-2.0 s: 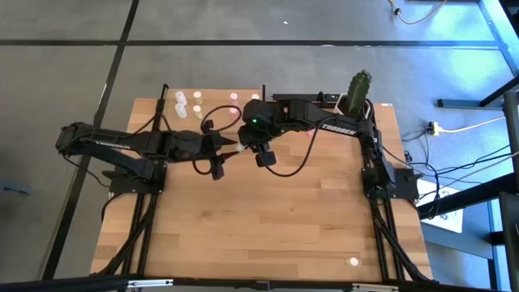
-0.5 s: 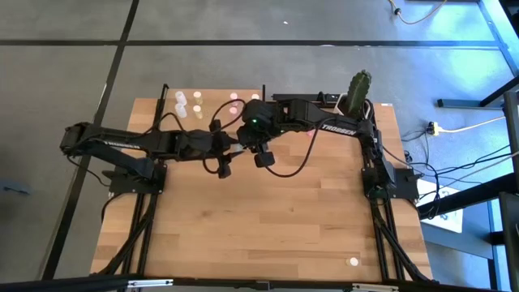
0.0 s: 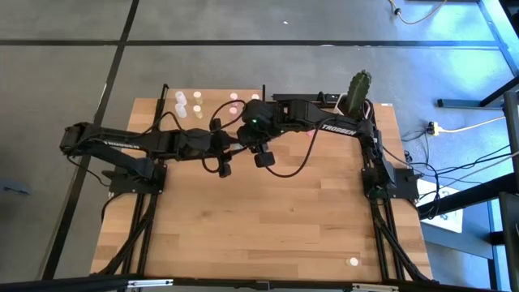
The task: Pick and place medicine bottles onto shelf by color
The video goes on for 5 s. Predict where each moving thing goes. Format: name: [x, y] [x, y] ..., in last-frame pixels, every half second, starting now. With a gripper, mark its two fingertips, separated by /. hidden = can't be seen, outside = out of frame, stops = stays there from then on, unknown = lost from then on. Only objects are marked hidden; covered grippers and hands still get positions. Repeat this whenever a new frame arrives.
green bottle with white cap: [237, 148] [238, 148] [240, 145] [246, 141] [252, 137] [256, 131] [233, 128] [237, 135] [246, 133] [250, 129] [251, 127]
robot's left gripper: [243, 143]/[245, 150] [244, 145]/[245, 148] [243, 143]/[244, 146] [241, 137]/[243, 140] [248, 133]/[249, 135] [257, 129]/[259, 131] [232, 125]/[234, 128] [237, 133]/[239, 135] [248, 128]/[249, 131] [251, 128]/[253, 130] [251, 123]/[253, 125]
robot's right gripper: [244, 147]/[242, 140] [244, 147]/[242, 140] [247, 143]/[245, 131] [258, 142]/[257, 130] [269, 132]/[270, 119] [280, 133]/[281, 120] [283, 138]/[284, 125] [284, 140]/[286, 127] [284, 144]/[286, 132] [284, 144]/[286, 132] [285, 135]/[289, 122]

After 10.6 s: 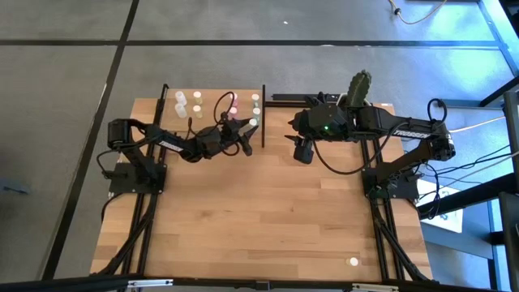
robot's left gripper: [254, 120]/[258, 126] [254, 120]/[259, 126] [254, 120]/[258, 126] [253, 117]/[258, 124] [250, 113]/[255, 120] [243, 133]/[247, 140] [247, 131]/[251, 138] [251, 130]/[254, 137] stops

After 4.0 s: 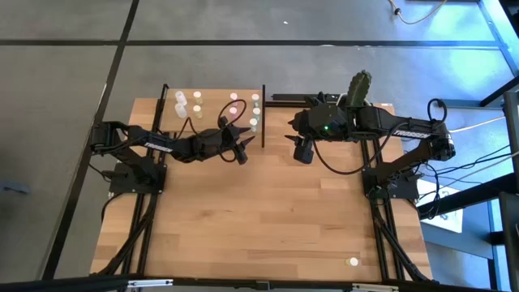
robot's left gripper: [251, 130]/[255, 137] [251, 130]/[255, 137] [250, 128]/[254, 135] [251, 127]/[255, 135] [250, 129]/[254, 136] [250, 128]/[254, 135] [250, 131]/[254, 139] [227, 142]/[230, 152] [213, 146]/[214, 155] [208, 147]/[210, 156] [208, 149]/[210, 158]
robot's right gripper: [285, 136]/[288, 123] [285, 136]/[288, 123] [285, 136]/[288, 123] [285, 136]/[288, 123] [285, 136]/[288, 123] [285, 136]/[288, 123] [285, 136]/[288, 123] [285, 136]/[288, 123] [284, 135]/[288, 123] [300, 160]/[300, 147] [317, 180]/[317, 167]

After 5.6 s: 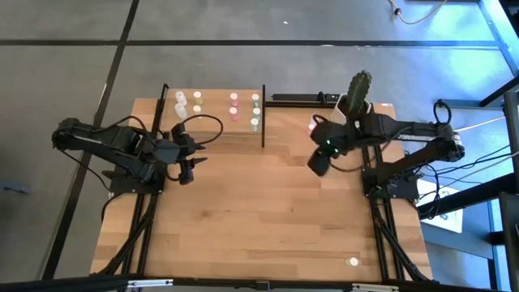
robot's right gripper: [311, 160]/[317, 152] [303, 137]/[313, 136] [297, 136]/[307, 134] [299, 133]/[308, 131] [300, 134]/[308, 130] [301, 134]/[308, 129] [301, 136]/[310, 131] [305, 131]/[315, 128] stops

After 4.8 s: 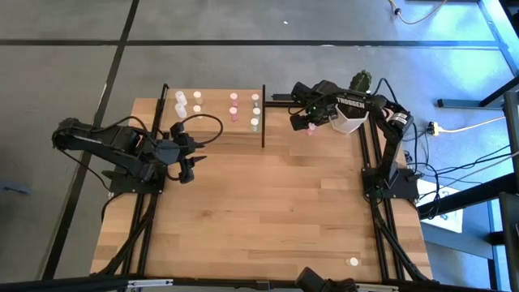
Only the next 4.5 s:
pink bottle with white cap: [311, 129] [311, 129] [310, 129] [310, 129] [309, 130] [308, 132] [302, 136] hidden hidden hidden
robot's right gripper: [307, 128]/[317, 126] [306, 128]/[316, 125] [308, 133]/[318, 130] [304, 130]/[314, 128] [307, 129]/[313, 128] [306, 131]/[310, 129] [294, 143]/[298, 140] [272, 178]/[274, 172] [264, 193]/[264, 187] [266, 193]/[266, 186]

